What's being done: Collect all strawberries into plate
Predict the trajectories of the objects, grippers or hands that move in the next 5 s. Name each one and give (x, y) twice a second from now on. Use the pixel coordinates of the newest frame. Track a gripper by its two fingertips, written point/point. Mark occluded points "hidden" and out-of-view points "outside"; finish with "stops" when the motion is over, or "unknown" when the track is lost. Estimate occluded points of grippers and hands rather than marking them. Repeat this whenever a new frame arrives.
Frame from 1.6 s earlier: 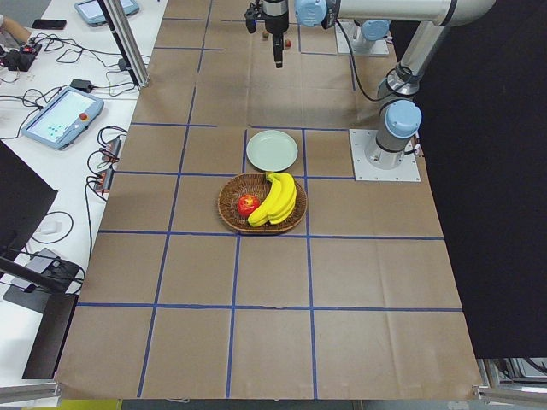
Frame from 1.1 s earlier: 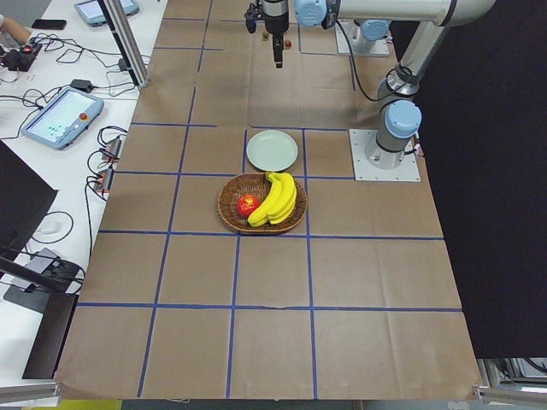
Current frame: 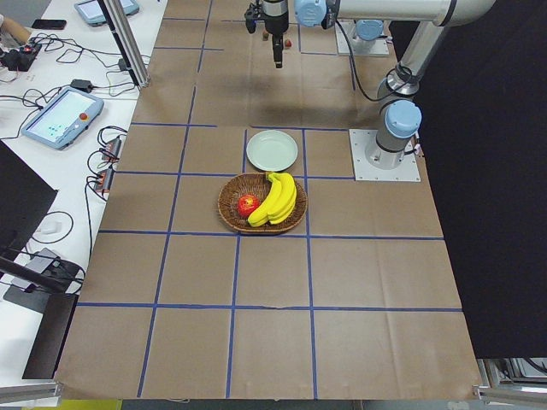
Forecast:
red strawberry: (287, 44) (287, 44) (287, 44) (287, 44) hidden hidden hidden (252, 81) (250, 87) stops
robot's right gripper: (282, 26)/(281, 15) (290, 45)/(290, 34) (290, 49)/(291, 40) (288, 48)/(288, 43) (282, 43)/(282, 39) (272, 39)/(272, 35) (260, 61)/(261, 57) (251, 87)/(253, 83) (249, 90)/(252, 85) (245, 79)/(250, 67) (248, 48)/(252, 35)

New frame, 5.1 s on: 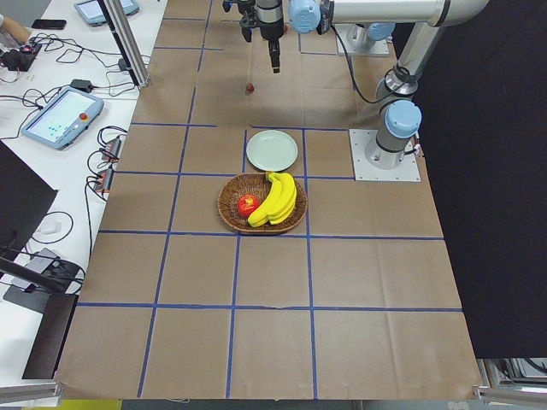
red strawberry: (250, 87) (250, 87) (250, 87) (250, 87) (250, 87) (250, 87) (249, 89) (248, 90) (257, 110) (271, 140) (280, 153)
red strawberry: hidden hidden hidden hidden hidden hidden hidden hidden hidden (249, 64) (247, 83)
robot's left gripper: (277, 73)/(275, 55) (261, 79)/(260, 61) (253, 82)/(251, 65) (247, 86)/(244, 70) (244, 91)/(242, 75) (249, 93)/(247, 80) (250, 93)/(249, 84) (248, 90)/(248, 84) (255, 113)/(257, 108) (272, 145)/(275, 140) (278, 156)/(282, 148)
robot's right gripper: (250, 44)/(253, 31) (264, 29)/(264, 17) (269, 35)/(268, 24) (265, 42)/(265, 31) (265, 40)/(265, 30) (264, 39)/(264, 33) (263, 36)/(263, 32) (256, 28)/(256, 23) (249, 37)/(250, 32) (247, 72)/(249, 67) (245, 89)/(247, 84)

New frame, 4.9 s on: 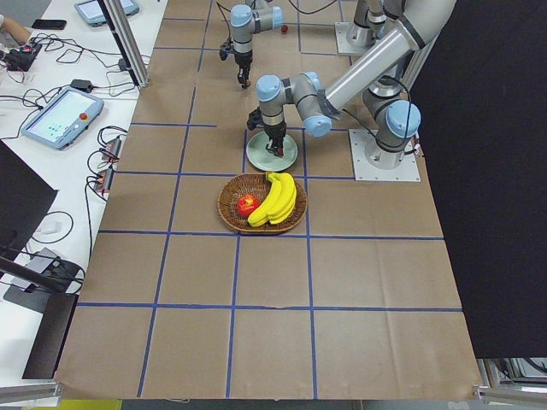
red strawberry: (247, 83) (250, 84) (252, 85) (252, 85) (252, 85) (252, 85) (252, 85) (252, 88) (253, 96) (259, 114) (268, 140)
red strawberry: (284, 29) (284, 29) (284, 29) hidden hidden hidden hidden (283, 28) (283, 26) (276, 27) (263, 31)
robot's left gripper: (278, 155)/(281, 148) (278, 160)/(285, 147) (272, 140)/(276, 126) (267, 110)/(268, 96) (256, 91)/(257, 76) (250, 92)/(250, 78) (250, 93)/(250, 80) (250, 88)/(251, 83) (246, 92)/(248, 86) (260, 129)/(264, 124) (268, 153)/(272, 148)
robot's right gripper: (245, 88)/(247, 83) (249, 89)/(251, 84) (245, 79)/(250, 67) (247, 40)/(251, 28) (268, 20)/(269, 9) (280, 29)/(279, 19) (286, 35)/(285, 25) (287, 35)/(287, 28) (285, 34)/(285, 29) (277, 26)/(277, 22) (263, 28)/(263, 24)

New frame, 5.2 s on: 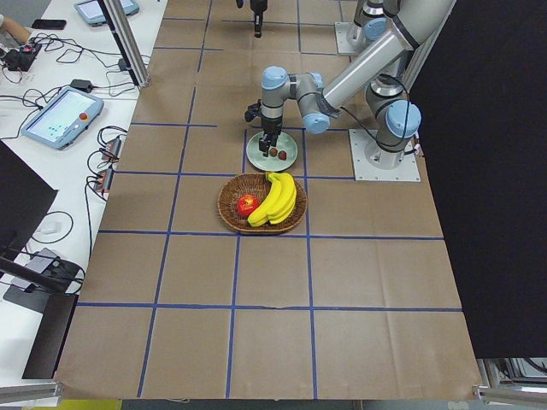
red strawberry: (257, 33) (254, 65) (253, 75) (252, 85) (253, 86) (253, 87) (253, 87) (253, 87) (260, 99) (268, 113) (276, 128)
robot's left gripper: (267, 156)/(273, 147) (265, 155)/(273, 144) (263, 151)/(270, 139) (263, 144)/(267, 129) (264, 128)/(266, 111) (263, 101)/(261, 84) (257, 93)/(254, 77) (255, 94)/(253, 79) (253, 90)/(252, 85) (258, 99)/(259, 94) (276, 130)/(278, 126)
robot's right gripper: (259, 41)/(260, 36) (256, 73)/(257, 69) (254, 85)/(256, 81) (251, 87)/(254, 80) (247, 59)/(252, 48) (258, 17)/(261, 5) outside outside outside outside outside

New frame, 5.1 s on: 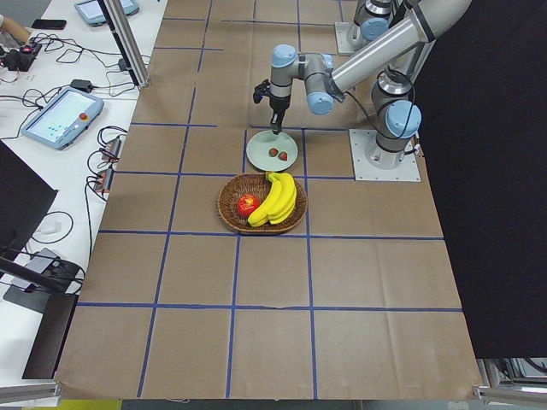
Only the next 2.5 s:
red strawberry: (277, 130) (281, 136) (285, 143) (288, 148) stops
robot's left gripper: (277, 134)/(279, 129) (276, 140)/(280, 130) (279, 125)/(282, 111) (293, 83)/(295, 66) (300, 52)/(300, 34) (284, 54)/(285, 37)

